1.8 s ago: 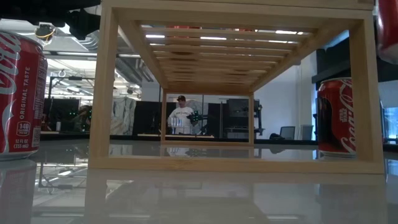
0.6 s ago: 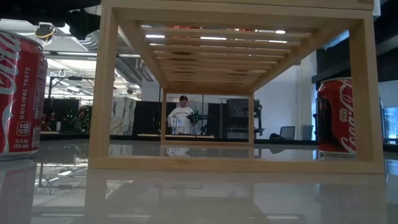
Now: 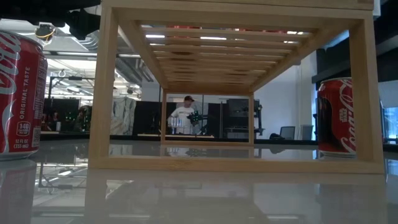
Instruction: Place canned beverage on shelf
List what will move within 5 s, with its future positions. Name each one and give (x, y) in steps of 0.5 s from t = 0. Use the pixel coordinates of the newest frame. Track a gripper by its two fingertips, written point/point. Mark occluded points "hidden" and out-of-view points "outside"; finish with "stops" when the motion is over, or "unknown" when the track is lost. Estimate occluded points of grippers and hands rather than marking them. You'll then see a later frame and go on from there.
robot's right gripper: (274, 1)/(262, 13) (265, 6)/(252, 17) (262, 3)/(248, 14) outside/(250, 13) (264, 4)/(249, 17) (261, 5)/(245, 20) (261, 8)/(244, 22) (259, 10)/(243, 23) stops

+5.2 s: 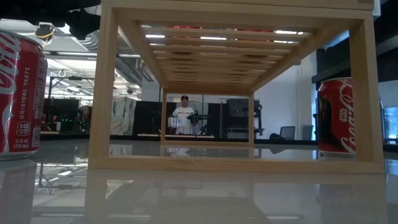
robot's left gripper: (113, 23)/(103, 7) (113, 23)/(103, 7) (113, 23)/(103, 7) (113, 23)/(103, 7) (113, 23)/(103, 7) (113, 23)/(103, 7) (113, 23)/(103, 7) (114, 21)/(103, 5) (113, 1)/outside outside outside
robot's right gripper: (259, 11)/(243, 22) (260, 9)/(244, 22) (260, 11)/(243, 23) (255, 10)/(240, 22) outside/(238, 12) outside outside outside outside/(298, 3) outside/(295, 22) (315, 3)/(294, 25)

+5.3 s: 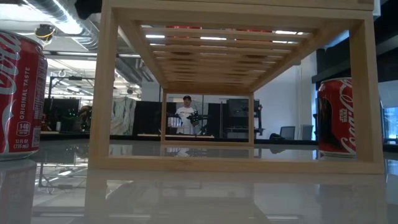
red Coca-Cola Original Taste can: (16, 95) (16, 95) (16, 95) (16, 95) (16, 95) (16, 95) (16, 95) (17, 95) (19, 80) (19, 67) hidden
robot's left gripper: (123, 12)/outside (119, 18)/outside (69, 26)/outside (35, 41)/(9, 2) (32, 57)/(11, 33) (34, 63)/(16, 42) (34, 77)/(13, 64) (36, 82)/(16, 74) (29, 82)/(8, 72) (42, 33)/(20, 5) outside
robot's right gripper: (315, 3)/(294, 25) (315, 4)/(294, 26) (315, 4)/(294, 26) (316, 6)/(295, 27) outside/(297, 25) outside/(298, 24) stops

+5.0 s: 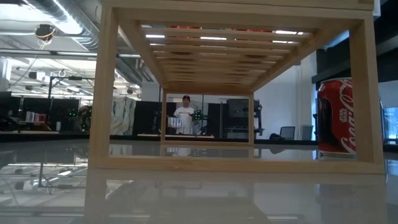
robot's left gripper: outside outside outside outside outside outside (174, 0)/outside outside outside stops
robot's right gripper: outside/(298, 24) outside/(298, 24) outside/(298, 24) (323, 5)/(296, 30) stops

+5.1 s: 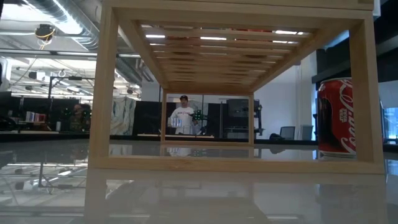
robot's left gripper: outside outside outside outside outside (128, 13)/outside (132, 28)/(120, 5) (128, 52)/(119, 36) (120, 59)/(109, 44) (112, 52)/(97, 34) (110, 63)/(96, 48)
robot's right gripper: (323, 7)/(296, 31) (323, 7)/(296, 31) (323, 7)/(296, 31) (323, 6)/(296, 30) (321, 4)/(296, 31) outside/(301, 19) (327, 19)/(308, 40) (336, 43)/(308, 61) (340, 41)/(311, 61) stops

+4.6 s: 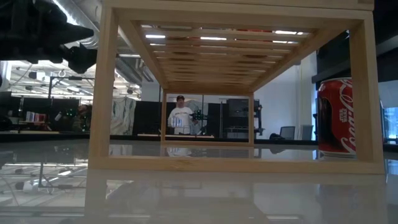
red Star Wars Coca-Cola can: (348, 118) (348, 118) (348, 118) (348, 118) (348, 118) (350, 118) (353, 112) (358, 79) (350, 23) hidden hidden
robot's left gripper: (111, 54)/(96, 36) (110, 63)/(96, 49) stops
robot's right gripper: (340, 41)/(311, 61) (340, 41)/(311, 61) (333, 43)/(306, 60) (342, 59)/(315, 70) (339, 89)/(314, 92) (340, 104)/(315, 104) (338, 104)/(318, 105) (350, 61)/(326, 78) outside/(324, 29) outside outside

